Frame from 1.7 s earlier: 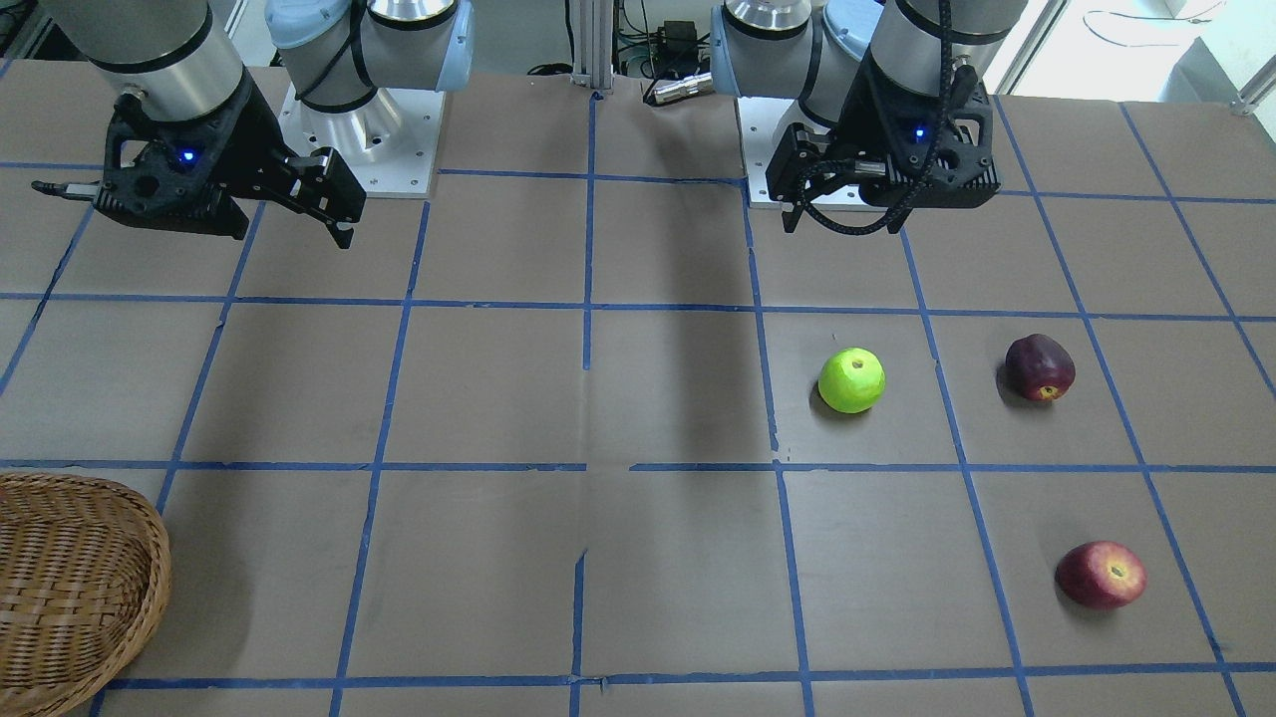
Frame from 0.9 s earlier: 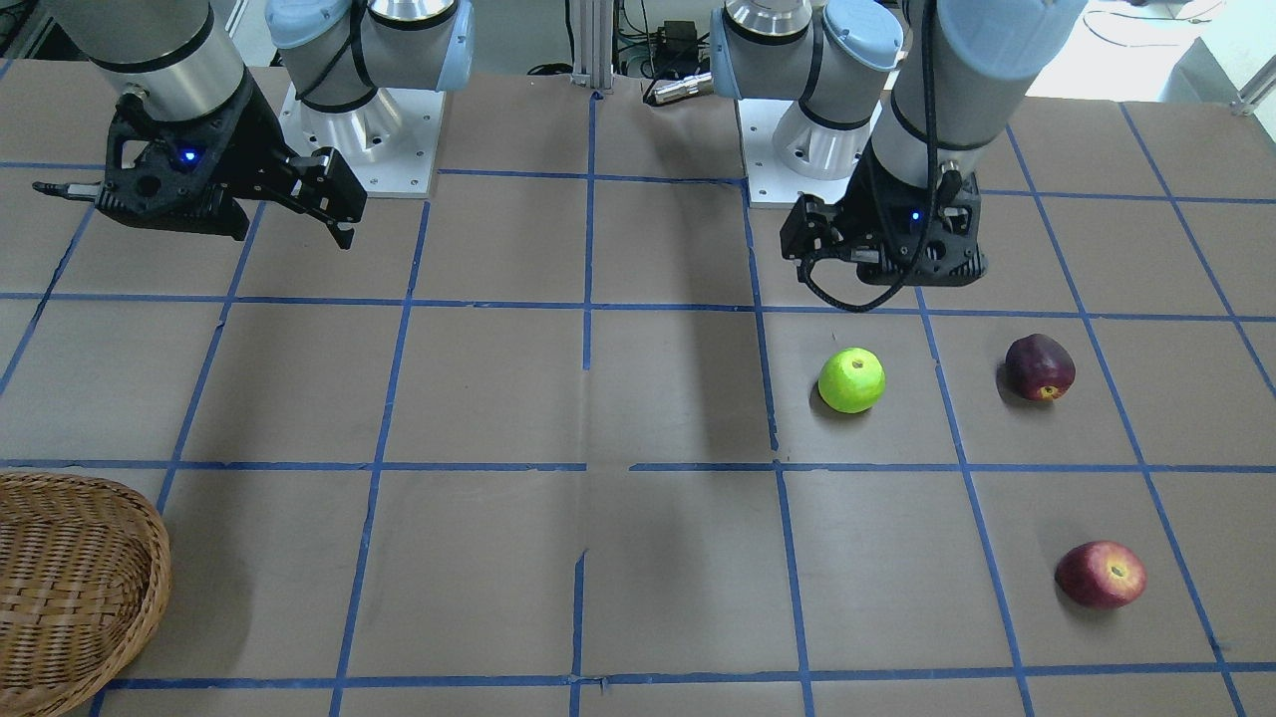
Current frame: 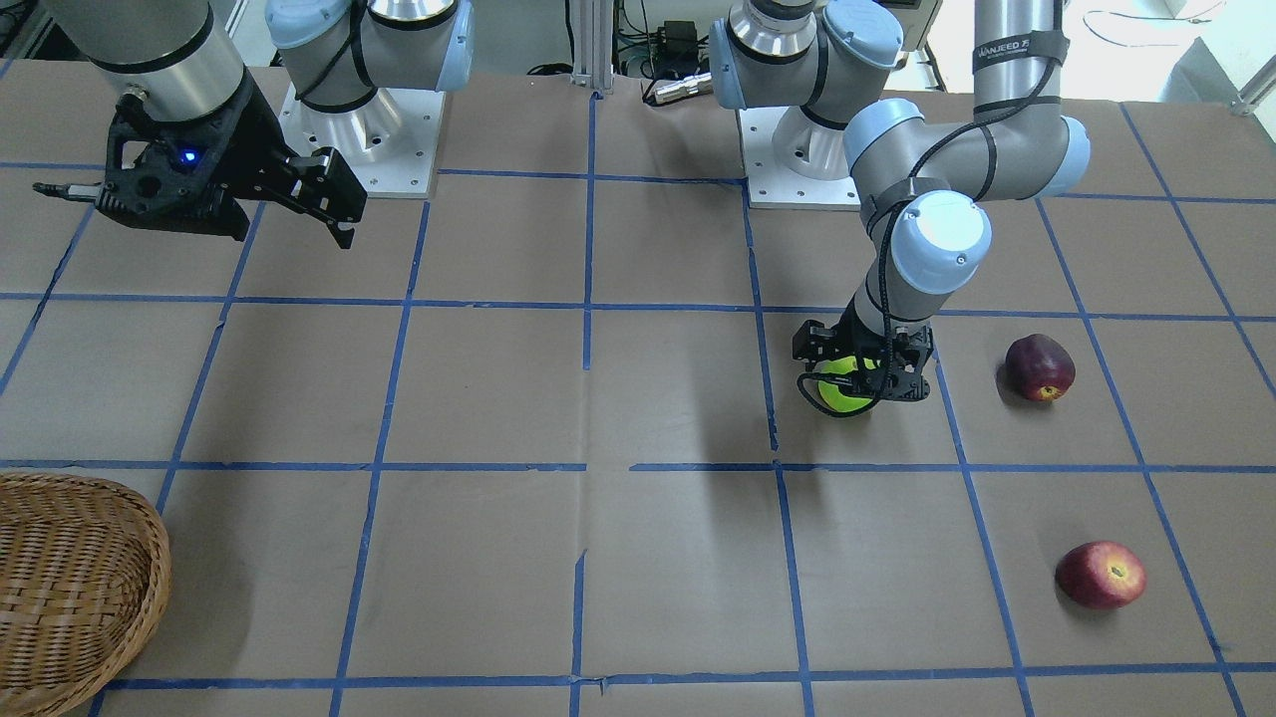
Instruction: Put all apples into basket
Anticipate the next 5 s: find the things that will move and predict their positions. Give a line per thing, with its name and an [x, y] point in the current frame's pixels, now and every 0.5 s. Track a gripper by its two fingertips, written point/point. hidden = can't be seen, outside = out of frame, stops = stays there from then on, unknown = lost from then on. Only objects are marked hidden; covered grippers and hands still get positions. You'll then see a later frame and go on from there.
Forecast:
green apple: [851, 380] [851, 383] [856, 388] [864, 394] [840, 403] [732, 422] [623, 442] [601, 461] [581, 481] stops
robot's left gripper: [877, 369]/[809, 364] [880, 378]/[815, 375] [888, 386]/[823, 382] [899, 391]/[836, 388] [888, 391]/[831, 398] [779, 393]/[726, 416] [641, 418]/[592, 451] [624, 430]/[565, 467] [737, 432]/[662, 460] [960, 389]/[877, 395] [1090, 354]/[1013, 345]
robot's right gripper: [346, 241]/[251, 234] [346, 241]/[251, 233] [346, 247]/[252, 238] [347, 246]/[254, 238] [353, 248]/[260, 239] [351, 249]/[259, 240] [342, 255]/[249, 245] [357, 280]/[270, 271] [384, 295]/[300, 288] [504, 361]/[424, 353] [601, 417]/[523, 413]

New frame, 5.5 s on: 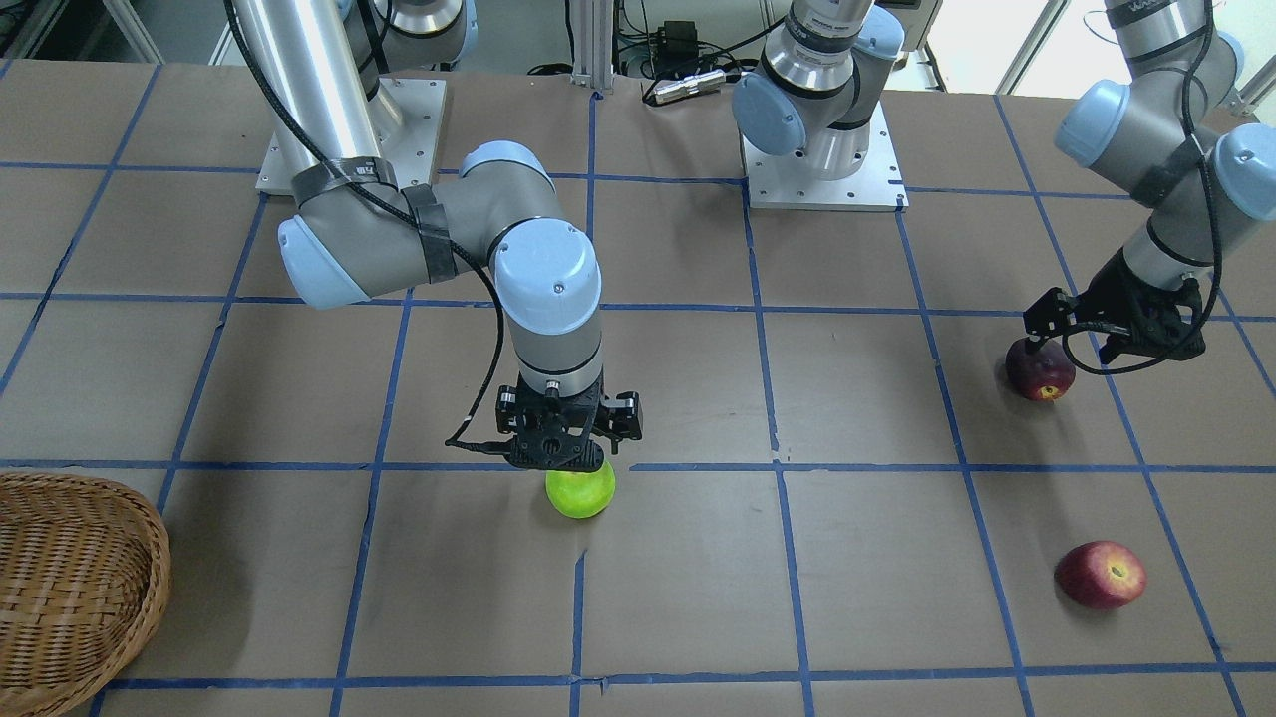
green apple: [580, 482] [580, 482] [563, 484] [501, 493] [372, 499] [81, 501] [0, 536] hidden hidden hidden hidden
dark purple apple: [1039, 368] [1039, 368] [1022, 371] [963, 382] [864, 395] [672, 413] [620, 435] [613, 436] [606, 437] stops
robot's left gripper: [1095, 359]/[1027, 349] [1065, 379]/[1003, 368] [1058, 387]/[1003, 378] [1023, 399]/[971, 393] [873, 396]/[822, 406] [678, 407]/[631, 427] [645, 421]/[586, 447] [741, 441]/[671, 464] [996, 492]/[918, 489] [1132, 544]/[1050, 525] [1144, 573]/[1065, 553]
robot's right gripper: [610, 443]/[536, 439] [608, 468]/[535, 462] [611, 481]/[538, 476] [591, 486]/[527, 480] [415, 495]/[341, 474] [116, 503]/[30, 484] outside outside outside [257, 480]/[158, 494] [494, 423]/[410, 452]

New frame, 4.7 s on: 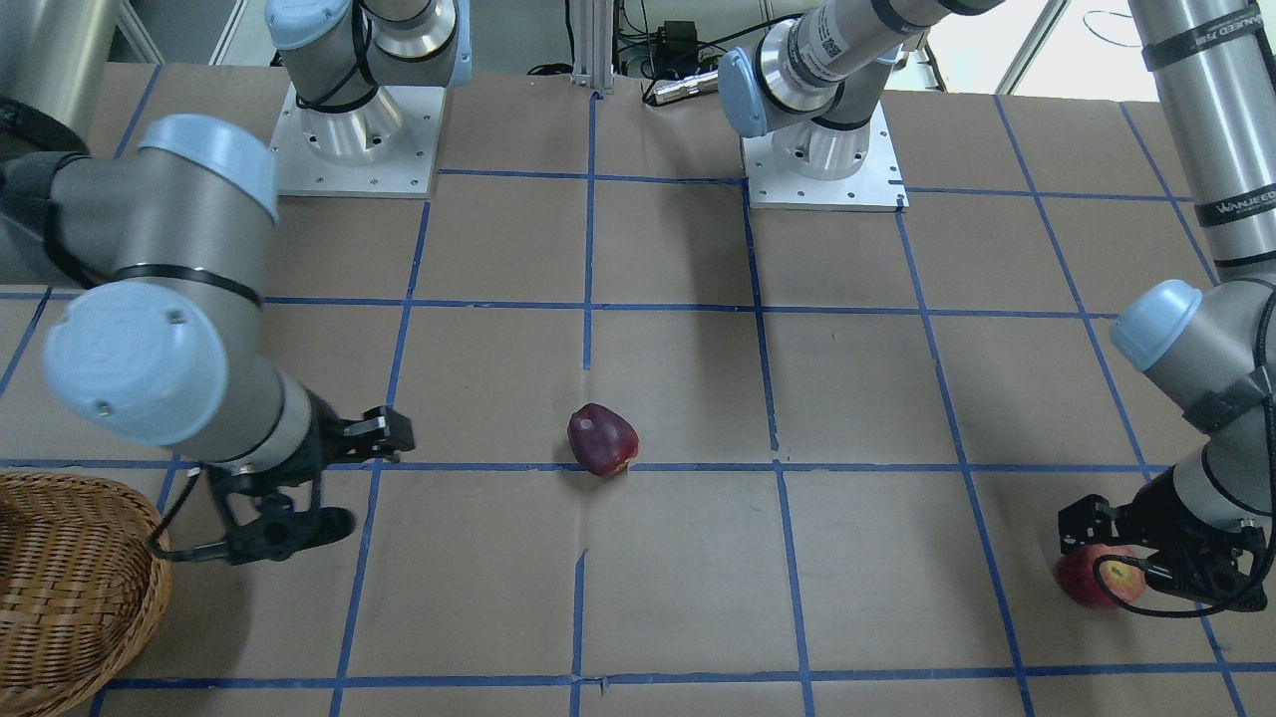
dark purple apple: [602, 438] [602, 438] [602, 438] [602, 438] [583, 443] [513, 462] [391, 486] [119, 525] [50, 544] [25, 560] [7, 571]
red apple: [1101, 576] [1101, 576] [1101, 574] [1075, 540] [995, 477] [866, 453] [739, 434] [620, 431] [600, 428] stops
robot's left gripper: [1145, 564]/[1064, 545] [1138, 579]/[1061, 559] [1129, 588]/[1058, 569] [1104, 551]/[1046, 538] [1015, 471]/[958, 471] [893, 424]/[837, 434] [738, 428]/[685, 447] [624, 417]/[571, 439] [644, 401]/[575, 424] [774, 318]/[692, 330] [872, 239]/[783, 243]
robot's right gripper: [389, 452]/[297, 473] [564, 406]/[489, 441] [621, 406]/[555, 440] [630, 404]/[566, 437] [631, 411]/[570, 444] [608, 421]/[557, 447] [416, 464]/[349, 476] [162, 508]/[88, 506] [37, 543]/outside [48, 563]/outside [23, 568]/outside

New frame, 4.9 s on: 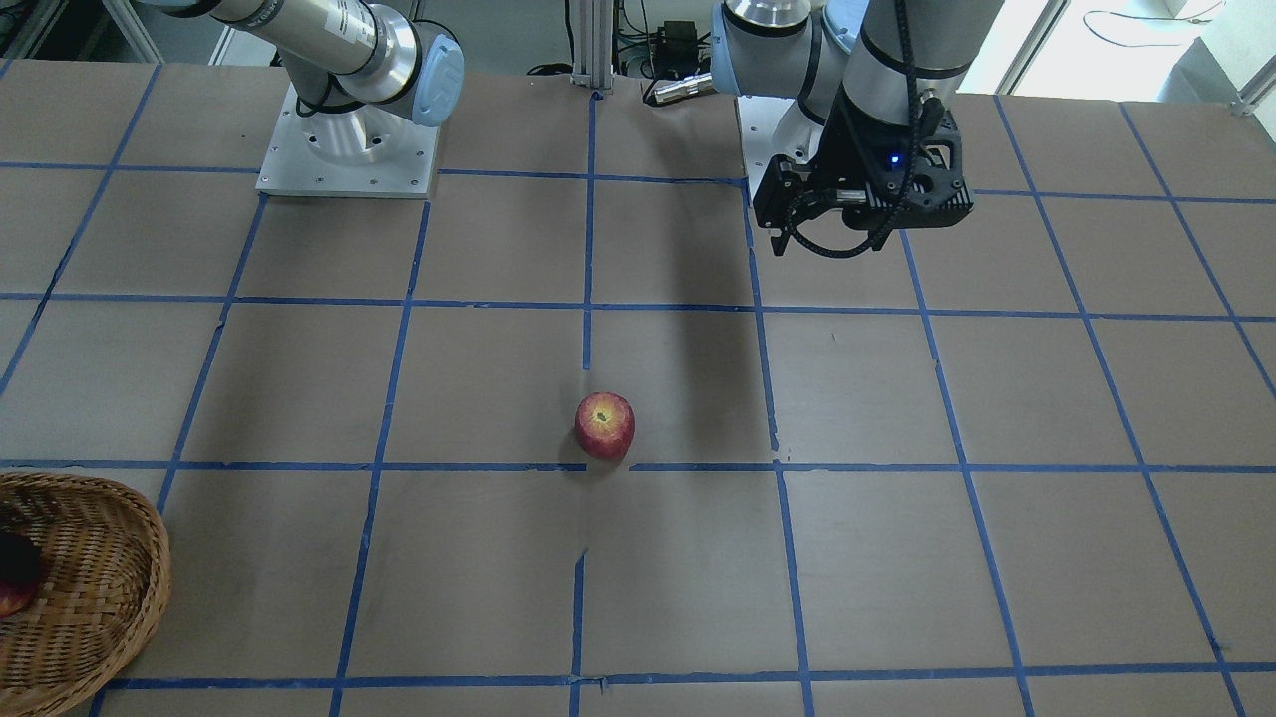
red apple: [604, 424] [604, 424] [604, 424] [604, 424] [604, 424] [604, 424] [604, 424] [599, 429] [585, 440] [458, 466] [277, 500]
robot's left gripper: [862, 246]/[774, 250] [880, 233]/[790, 236] [886, 233]/[794, 236] [896, 228]/[804, 232] stops
robot's right gripper: [30, 570]/outside [45, 543]/outside [203, 465]/[103, 473] [420, 413]/[329, 418] [553, 415]/[473, 416] [622, 413]/[550, 412] [632, 418]/[564, 416] [634, 427]/[567, 425] [625, 438]/[568, 437] [466, 485]/[402, 472] [212, 527]/[137, 513]

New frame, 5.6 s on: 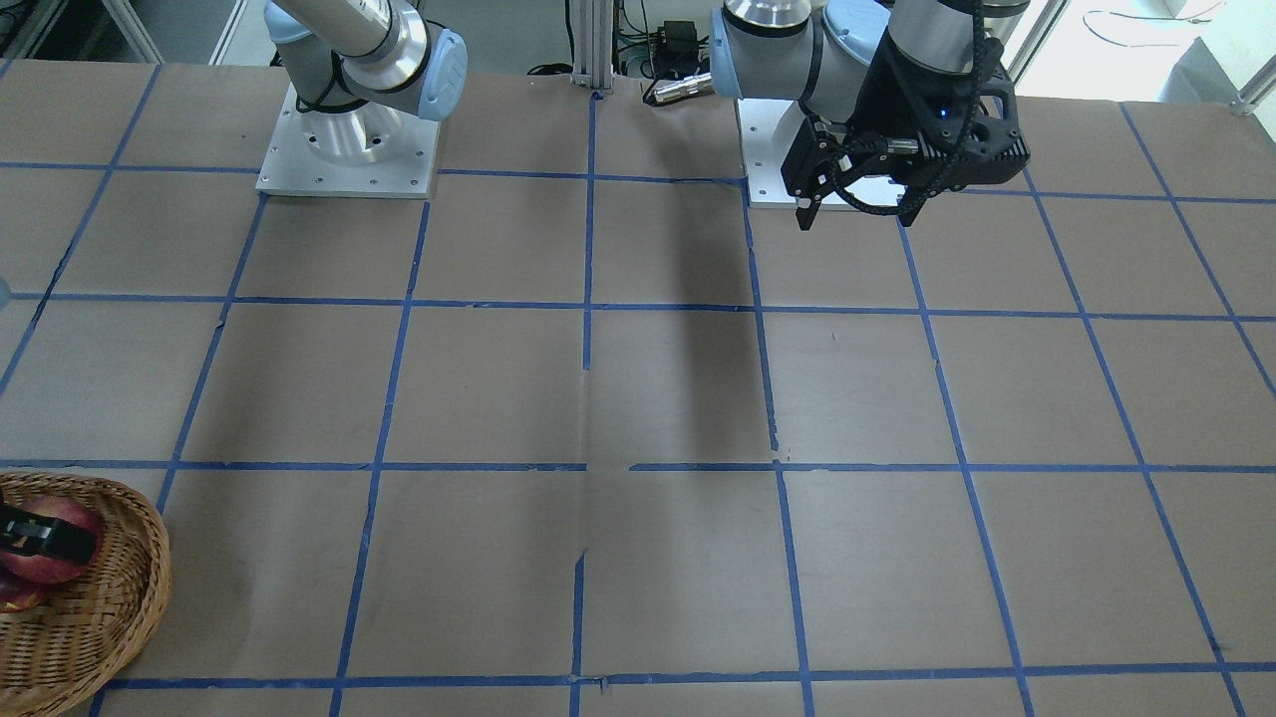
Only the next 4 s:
red apple: [58, 540] [69, 547] [81, 555] [93, 565] [102, 572] stops
robot's right gripper: [86, 553]/[17, 540] [97, 557]/[30, 545] [109, 566]/[42, 554] [87, 518]/[2, 504] [107, 302]/[8, 291] [249, 212]/[148, 207] [309, 232]/[211, 222] [349, 235]/[251, 224] [354, 224]/[258, 214]

